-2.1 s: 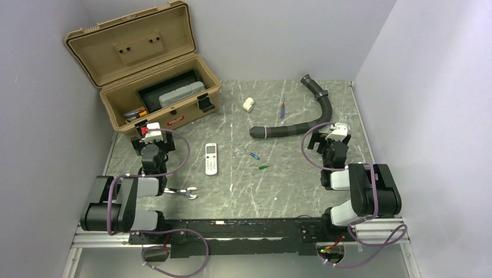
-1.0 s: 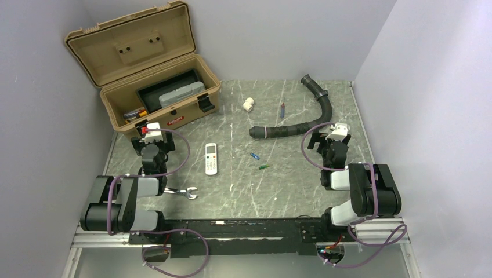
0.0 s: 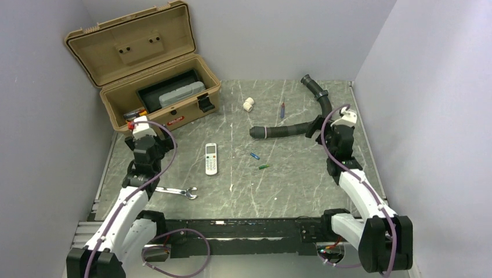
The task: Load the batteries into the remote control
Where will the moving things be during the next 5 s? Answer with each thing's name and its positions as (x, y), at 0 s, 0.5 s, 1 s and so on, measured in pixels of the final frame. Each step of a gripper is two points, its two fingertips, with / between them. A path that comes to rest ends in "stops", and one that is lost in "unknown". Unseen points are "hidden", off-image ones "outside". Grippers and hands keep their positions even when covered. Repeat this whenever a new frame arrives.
white remote control: (211, 159) (211, 159) (211, 159) (211, 159) (211, 159) (211, 159) (210, 158) (221, 155) (233, 152) (244, 149) (245, 148)
robot's left gripper: (145, 142)/(167, 134) (167, 152)/(188, 146) (200, 149)/(221, 149) (201, 154)/(222, 155) (201, 157)/(218, 156) (203, 156)/(217, 156) (205, 155)/(215, 155) (217, 148)/(227, 146) (234, 147)/(242, 144) (243, 143)/(248, 143) (246, 143)/(247, 144)
robot's right gripper: (310, 124)/(330, 131) (304, 130)/(323, 138) (299, 140)/(317, 147) (297, 142)/(314, 148) (296, 143)/(313, 149) (296, 143)/(313, 149) (296, 143)/(314, 149) (276, 149)/(293, 148) (252, 164)/(266, 158) (247, 166)/(259, 159) (244, 167)/(250, 160)

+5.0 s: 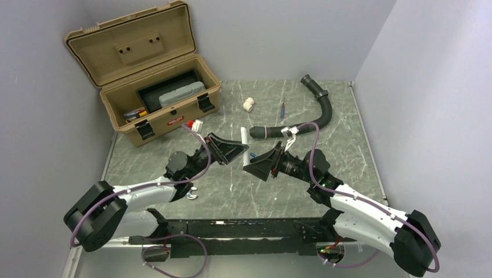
white remote control: (245, 148) (246, 150) (247, 149) (248, 149) (249, 149) (246, 152) (241, 156) (238, 157) (236, 157) (234, 159) (231, 170)
white battery cover: hidden hidden hidden hidden hidden (249, 160) (244, 164) (241, 166) (239, 166) (237, 168) (236, 181)
robot's left gripper: (246, 143)/(248, 145) (248, 143)/(248, 146) (249, 144)/(250, 146) (248, 145)/(249, 148) (238, 140)/(247, 144) (231, 145)/(246, 144) (235, 146)/(243, 146) (236, 148)/(243, 147) (239, 150)/(243, 149) (236, 153)/(239, 153) (233, 161)/(236, 162)
robot's right gripper: (244, 167)/(250, 160) (241, 166)/(245, 160) (240, 165)/(242, 162) (241, 166)/(242, 162) (244, 162)/(248, 157) (242, 168)/(250, 163) (238, 172)/(246, 166) (239, 172)/(248, 166) (238, 171)/(246, 165) (236, 172)/(250, 161) (254, 169)/(265, 160)

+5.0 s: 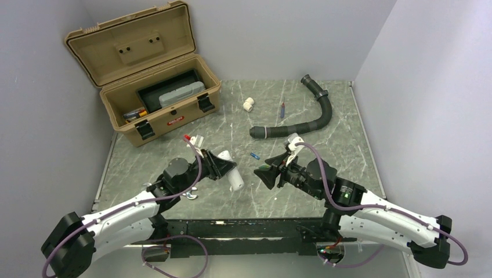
robot's right gripper: (255, 170)/(265, 160) (249, 176)/(259, 166) (239, 181)/(251, 168) (233, 183)/(246, 167) (220, 180)/(236, 168) (220, 179)/(232, 173) (222, 181)/(230, 175) (221, 181)/(229, 176) (224, 180)/(233, 175) (224, 181)/(232, 175) (225, 179)/(236, 171)

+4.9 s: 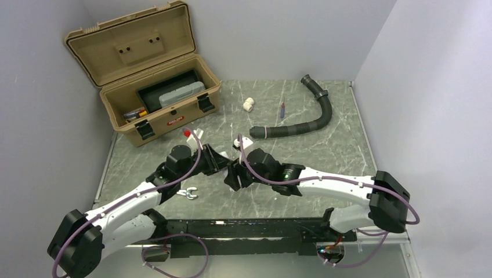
white remote control: (228, 170) (228, 180) (228, 180) (228, 183) (230, 185) stops
robot's left gripper: (229, 162)/(232, 161) (228, 170)/(231, 169) (229, 170)/(231, 170) (228, 173)/(229, 173) (233, 176)/(234, 176) stops
robot's right gripper: (225, 180)/(235, 173) (243, 173)/(248, 166) (248, 182)/(249, 177) (242, 195)/(242, 188) (240, 200)/(239, 194) (238, 205)/(236, 198) (238, 208)/(237, 201) (238, 205)/(236, 198) (237, 205)/(235, 197) stops

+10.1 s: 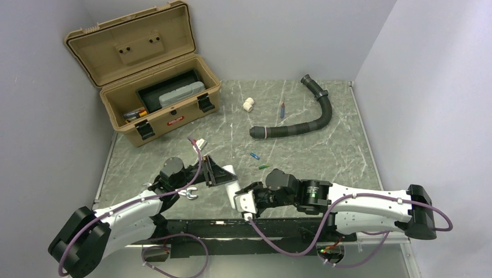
white remote control: (232, 187) (232, 187) (232, 188) (232, 188) (233, 188) (227, 186) (218, 184) (215, 186) (212, 188) stops
white battery cover: (234, 200) (235, 200) (235, 201) hidden hidden hidden (244, 192) stops
robot's left gripper: (236, 177)/(237, 177) (236, 177)/(237, 176) (236, 177)/(237, 177) (236, 178)/(237, 178) (237, 178)/(238, 177) (232, 178)/(233, 177) (215, 174)/(218, 173) (213, 178)/(215, 177) stops
robot's right gripper: (238, 204)/(235, 193) (238, 203)/(236, 192) (238, 205)/(236, 193) (238, 206)/(236, 195) (238, 207)/(235, 195) (244, 196)/(245, 184) (249, 180)/(260, 171) (244, 191)/(247, 179) (242, 198)/(243, 188) (242, 193)/(243, 187) (242, 192)/(242, 188)

